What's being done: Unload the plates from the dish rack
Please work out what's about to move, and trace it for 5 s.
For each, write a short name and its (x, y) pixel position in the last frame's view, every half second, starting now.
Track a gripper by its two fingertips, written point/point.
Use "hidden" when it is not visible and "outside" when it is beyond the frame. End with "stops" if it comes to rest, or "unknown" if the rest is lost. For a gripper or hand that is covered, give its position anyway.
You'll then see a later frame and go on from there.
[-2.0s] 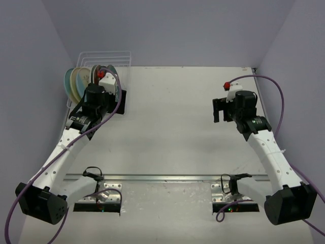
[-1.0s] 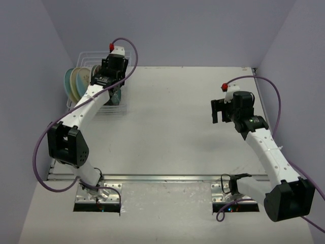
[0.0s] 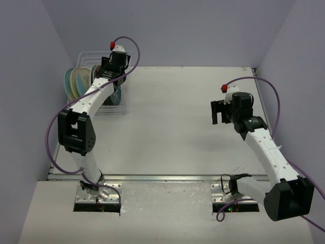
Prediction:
dark teal plate: (112, 85) (113, 85) (115, 84) (117, 74) (131, 69) (152, 100) (160, 113) (166, 112) (200, 100) (215, 90) (216, 87)
robot's left gripper: (103, 74)/(111, 75) (103, 76)/(109, 78) (109, 78)/(110, 78) (105, 65)/(105, 65) (132, 64)/(133, 64) (154, 99)/(154, 99) (157, 103)/(157, 103) (155, 96)/(161, 104) (124, 71)/(139, 76) (110, 73)/(128, 76) (100, 75)/(117, 76)
robot's right gripper: (213, 115)/(231, 112) (213, 116)/(230, 113) (212, 117)/(229, 114) (211, 115)/(228, 112) (200, 105)/(215, 99) (180, 105)/(190, 99) (176, 107)/(177, 106) (180, 108)/(180, 108) (218, 101)/(218, 101) (226, 94)/(226, 94) (226, 88)/(231, 98)

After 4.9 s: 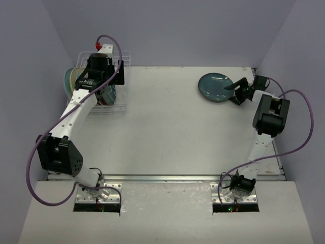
dark teal plate: (107, 85) (107, 85) (107, 85) (108, 84) (109, 79) (141, 82) (156, 101) (162, 103) (185, 96) (210, 88) (220, 86)
robot's left gripper: (101, 75)/(120, 77) (97, 72)/(107, 73) (98, 77)/(105, 78) (102, 78)/(102, 78) (95, 60)/(96, 61) (127, 64)/(128, 65) (150, 91)/(151, 91) (147, 87)/(154, 94) (133, 78)/(147, 83) (130, 77)/(145, 82) (127, 76)/(143, 81)
robot's right gripper: (225, 89)/(229, 98) (229, 82)/(239, 90) (221, 92)/(235, 97) (218, 91)/(231, 95) (207, 92)/(220, 93) (187, 93)/(197, 92) (172, 98)/(179, 96) (174, 102)/(174, 102) (228, 96)/(228, 96) (227, 92)/(227, 93) (227, 89)/(232, 95)

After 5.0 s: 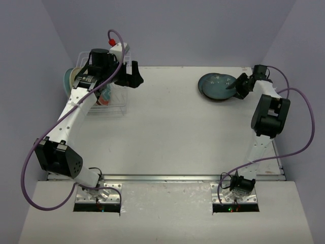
robot's left gripper: (127, 76)/(143, 81) (125, 76)/(141, 82) (114, 73)/(133, 77) (95, 68)/(112, 70) (95, 66)/(107, 68) (88, 68)/(101, 71) (90, 70)/(103, 72) (92, 68)/(104, 71) (93, 69)/(106, 72) (95, 72)/(104, 75) (97, 78)/(99, 78)
robot's right gripper: (227, 88)/(232, 94) (221, 91)/(232, 97) (218, 91)/(232, 96) (214, 92)/(230, 94) (221, 84)/(238, 85) (218, 93)/(235, 94) stops

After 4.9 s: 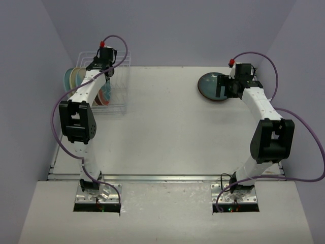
red plate with teal flower: (103, 85) (105, 84) (110, 74) (141, 90) (158, 109) (162, 117) (192, 97) (212, 83) (214, 82) (216, 84) (217, 86)
robot's left gripper: (96, 76)/(100, 77) (99, 77)/(100, 77) (103, 64)/(104, 65) (130, 69)/(131, 70) (153, 101)/(153, 101) (154, 103)/(156, 104) (133, 81)/(146, 85) (129, 77)/(143, 81) (128, 76)/(142, 81) stops
robot's right gripper: (217, 94)/(233, 95) (216, 95)/(232, 96) (213, 95)/(229, 96) (196, 90)/(207, 91) (176, 104)/(180, 101) (174, 112)/(174, 112) (203, 100)/(203, 100) (226, 86)/(226, 86) (223, 88)/(223, 88) (224, 88)/(226, 94) (224, 85)/(232, 93)

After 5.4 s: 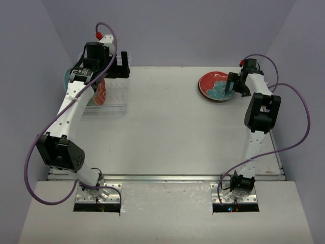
red plate with teal flower: (97, 85) (97, 85) (97, 85) (98, 82) (117, 63) (149, 87) (165, 112) (169, 123) (176, 116) (204, 94) (219, 83)
robot's left gripper: (110, 70)/(129, 72) (92, 65)/(104, 66) (90, 76)/(95, 77) (92, 75)/(92, 75) (108, 45)/(109, 45) (145, 73)/(145, 73) (164, 103)/(164, 103) (165, 106)/(165, 106) (158, 90)/(167, 101) (118, 68)/(135, 73) (115, 70)/(132, 74)
robot's right gripper: (227, 92)/(241, 96) (224, 87)/(240, 88) (220, 92)/(237, 92) (218, 90)/(234, 91) (214, 91)/(230, 90) (201, 94)/(212, 92) (186, 113)/(190, 108) (184, 119)/(185, 118) (186, 120)/(186, 120) (225, 92)/(225, 92) (231, 87)/(231, 87)

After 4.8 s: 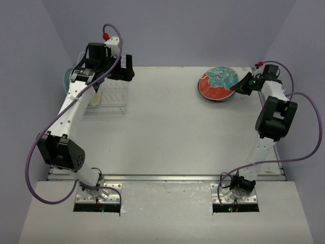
cream and light blue plate with leaf sprig: (88, 86) (88, 86) (88, 86) (88, 86) (89, 86) (89, 86) (90, 86) (90, 86) (95, 61) (131, 79) (148, 101)
robot's left gripper: (116, 70)/(134, 74) (114, 70)/(131, 74) (100, 69)/(120, 72) (61, 59)/(80, 59) (74, 73)/(82, 73) (77, 76)/(83, 76) (82, 79)/(84, 79) (85, 76)/(86, 77) (86, 51)/(87, 51) (123, 64)/(124, 65) (139, 87)/(140, 87)
robot's right gripper: (231, 88)/(231, 88) (230, 86)/(232, 89) (223, 90)/(233, 93) (221, 94)/(237, 92) (214, 95)/(231, 90) (211, 102)/(227, 97) (209, 102)/(225, 98) (204, 102)/(220, 98) (201, 100)/(216, 97) (188, 104)/(197, 102) (175, 110)/(180, 107)

